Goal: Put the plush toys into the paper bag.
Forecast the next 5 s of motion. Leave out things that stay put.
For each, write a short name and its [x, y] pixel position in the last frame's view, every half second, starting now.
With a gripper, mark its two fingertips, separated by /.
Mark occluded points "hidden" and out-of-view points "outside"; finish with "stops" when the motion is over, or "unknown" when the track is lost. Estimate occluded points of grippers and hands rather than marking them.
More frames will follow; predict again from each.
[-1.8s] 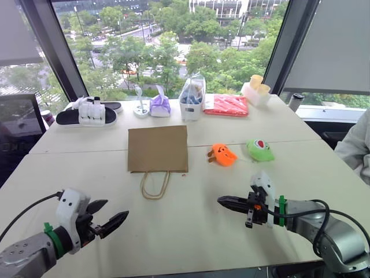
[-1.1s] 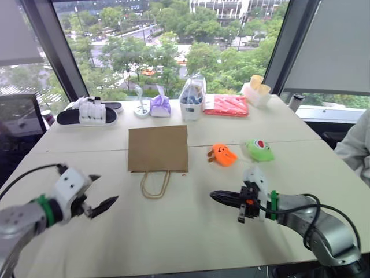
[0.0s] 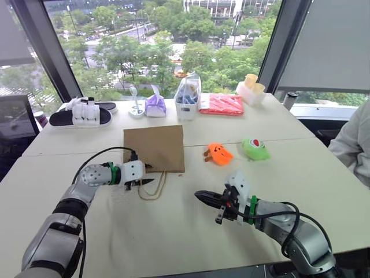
brown paper bag: [154, 151] [159, 154] [161, 156] [162, 158] [162, 160] [160, 159] [158, 159] [157, 157] [157, 156] [157, 156] [156, 160]
orange plush toy: [219, 154] [214, 153] [212, 152] [211, 152] [207, 152] [207, 152] [209, 152] [209, 152] [206, 151] [218, 137] [187, 155]
green plush toy: [255, 149] [250, 148] [247, 147] [246, 147] [240, 146] stops
left gripper: [153, 167]/[155, 179] [168, 164]/[169, 169] [176, 164]/[177, 166] [180, 164]/[180, 166] [182, 149]/[183, 151] [177, 142]/[178, 144] [171, 137]/[171, 138] [168, 140]/[168, 142] [166, 141]/[167, 143] [166, 141]/[167, 142] [172, 136]/[172, 138]
right gripper: [194, 193]/[194, 195] [189, 180]/[188, 182] [178, 174]/[177, 175] [164, 170]/[163, 173] [165, 170]/[164, 172] [170, 164]/[169, 166] [176, 159]/[175, 160] [203, 153]/[194, 162] [209, 153]/[200, 160] [223, 141]/[219, 144] [197, 158]/[194, 166]

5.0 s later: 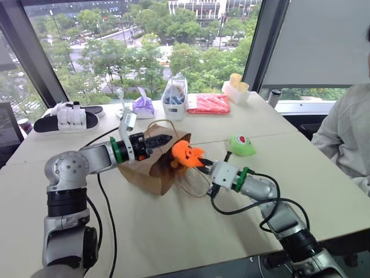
brown paper bag: [156, 160] [155, 164] [155, 167] [156, 165] [156, 166] [155, 168] [147, 171] [149, 176] [149, 177] [149, 175] [148, 173]
orange plush toy: [187, 155] [181, 161] [176, 166] [169, 170] [168, 171] [167, 170] [161, 174] hidden hidden hidden hidden
green plush toy: [242, 146] [241, 146] [240, 145] [242, 146] [242, 145] [220, 147] [190, 164] [177, 173] [172, 170] stops
left gripper: [172, 136]/[172, 138] [176, 137]/[176, 139] [180, 138]/[180, 140] [180, 141]/[180, 143] [181, 142]/[182, 144] [180, 143]/[181, 145] [179, 144]/[180, 146] [179, 145]/[180, 147] [182, 147]/[182, 149] [177, 140]/[177, 142] [172, 132]/[173, 135]
right gripper: [197, 158]/[194, 166] [186, 160]/[184, 169] [176, 163]/[174, 171] [218, 148]/[208, 157] [243, 142]/[233, 147] [224, 146]/[220, 152] [197, 162]/[195, 170] [179, 169]/[179, 177] [167, 167]/[168, 175] [192, 151]/[185, 166] [216, 135]/[202, 157]

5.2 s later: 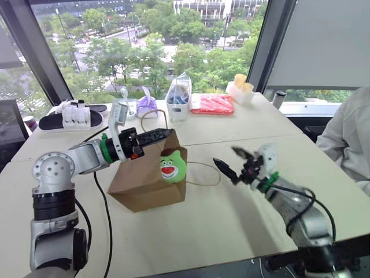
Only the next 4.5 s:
brown paper bag: [150, 173] [151, 174] [157, 172] [183, 163] [185, 170] [184, 170] [189, 170] [195, 171] [204, 173] [209, 176]
orange plush toy: hidden hidden hidden [196, 157] [193, 165] [190, 164] [195, 163] hidden hidden hidden
green plush toy: [173, 167] [174, 166] [176, 164] [181, 161] [184, 175] [183, 174] [187, 175] hidden hidden hidden
left gripper: [171, 130]/[172, 133] [172, 129]/[172, 132] [171, 129]/[172, 131] [173, 121]/[174, 123] [177, 134]/[178, 136] [149, 161]/[161, 169] [159, 180]/[175, 193] [179, 177]/[194, 196] [187, 175]/[199, 187] [191, 180]/[192, 181]
right gripper: [231, 147]/[213, 158] [215, 157]/[208, 161] [213, 153]/[212, 154] [231, 113]/[230, 115] [220, 129]/[219, 131] [213, 180]/[207, 186] [195, 180]/[194, 181] [188, 176]/[187, 178] [190, 176]/[189, 178] [199, 178]/[198, 180]

